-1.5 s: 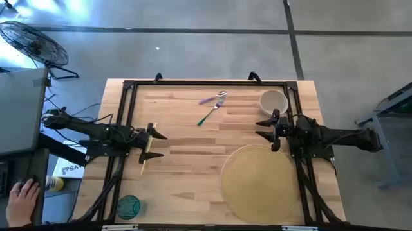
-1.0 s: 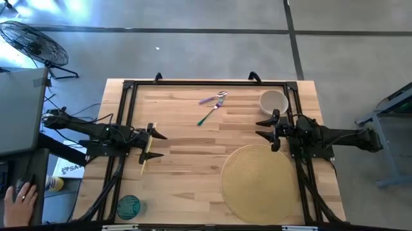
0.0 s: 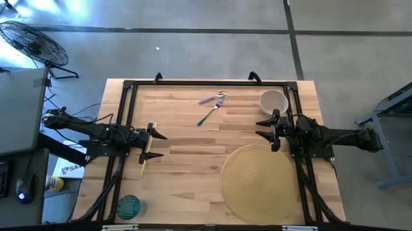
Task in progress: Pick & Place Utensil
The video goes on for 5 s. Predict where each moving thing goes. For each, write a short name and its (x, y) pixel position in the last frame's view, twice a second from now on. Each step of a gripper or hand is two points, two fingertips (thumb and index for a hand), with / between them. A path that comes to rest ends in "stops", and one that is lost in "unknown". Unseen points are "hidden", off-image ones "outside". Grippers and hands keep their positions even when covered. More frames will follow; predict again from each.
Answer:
white bowl: (274, 103) (274, 103) (274, 103) (274, 103) (274, 103) (274, 103) (274, 103) (274, 103) (274, 102) (275, 108) (276, 118)
robot's right gripper: (255, 131)/(255, 124) (255, 131)/(255, 124) (255, 125)/(257, 117) (256, 125)/(257, 119) (253, 119)/(256, 113) (256, 112)/(262, 107) (261, 109)/(268, 106) (262, 111)/(269, 108) (261, 111)/(266, 109) (263, 110)/(264, 110) (266, 114)/(266, 114)

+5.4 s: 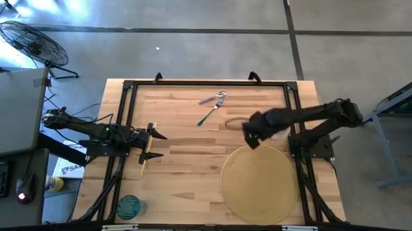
white bowl: (276, 126) (274, 158) (267, 173) (266, 176) stops
robot's right gripper: (263, 133)/(263, 133) (265, 165)/(265, 165) (258, 184)/(259, 184) (258, 186)/(258, 185) (256, 189)/(256, 188) (255, 191)/(258, 188) (247, 182)/(250, 177) (231, 166)/(233, 162) stops

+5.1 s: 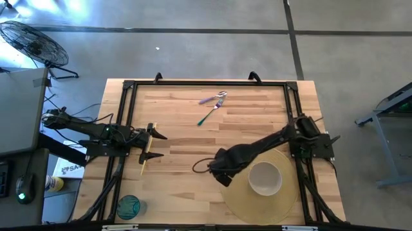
white bowl: (265, 178) (265, 178) (265, 178) (265, 178) (257, 169) (250, 161) (240, 150) (231, 144) (227, 141) stops
round woven placemat: (260, 184) (260, 184) (260, 184) (261, 184) (254, 176) (246, 167) (236, 157) (227, 152) (224, 150) stops
robot's right gripper: (231, 169)/(234, 165) (230, 169)/(233, 164) (229, 168)/(231, 164) (231, 168)/(234, 165) (222, 163)/(224, 159) (216, 155)/(218, 151) (207, 145)/(209, 141) (197, 144)/(198, 140) (189, 142)/(189, 138) (207, 129)/(208, 124) (243, 129)/(245, 124)

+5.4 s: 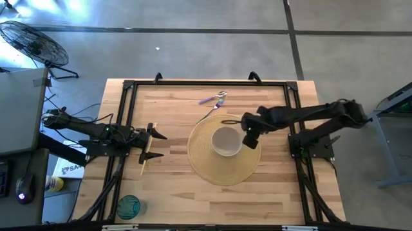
white bowl: (227, 141) (227, 141) (227, 141) (220, 142) (211, 142) (214, 142) (217, 141) stops
round woven placemat: (224, 150) (224, 150) (223, 150) (218, 150) (210, 150) (213, 150) (215, 150) stops
robot's right gripper: (248, 131)/(250, 127) (256, 145)/(257, 141) (249, 148)/(250, 144) (241, 147)/(242, 143) (236, 144)/(237, 140) (240, 143)/(241, 139) (242, 135)/(244, 131) (230, 114)/(232, 110) (213, 109)/(214, 105) (216, 111)/(216, 105) (218, 111)/(218, 105)

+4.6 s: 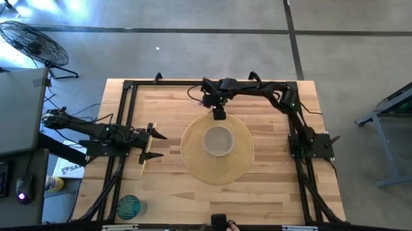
iridescent fork with green handle: (212, 111) (211, 110) (217, 108) (228, 107) (229, 107) (232, 108) (247, 113) (246, 113) stops
hand on the right: (228, 229)/(230, 223) (233, 225)/(237, 219) (243, 226)/(249, 220) (250, 227)/(259, 223) (248, 226)/(254, 222) outside outside outside outside outside outside
robot's right gripper: (215, 111)/(215, 104) (219, 110)/(219, 104) (231, 108)/(231, 102) (241, 109)/(242, 103) (233, 109)/(233, 104) (239, 109)/(239, 109) (247, 113)/(248, 112) (245, 113)/(246, 111) (244, 112)/(244, 111) (241, 111)/(241, 109) (242, 113)/(242, 113)

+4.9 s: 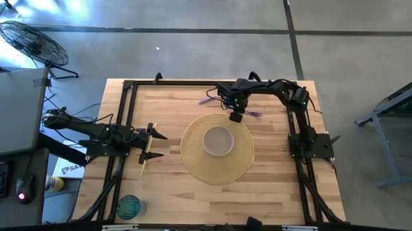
iridescent fork with green handle: (244, 112) (240, 115) (236, 119) (233, 121) (218, 135) (216, 136) (212, 140) stops
robot's right gripper: (241, 114)/(242, 113) (238, 105)/(239, 104) (231, 107)/(232, 107) (213, 125)/(213, 125) (209, 133)/(209, 133) (209, 139)/(209, 138) (207, 141)/(207, 140) (207, 142)/(207, 140) (209, 142)/(209, 138) (205, 126)/(206, 122) (209, 108)/(211, 101)

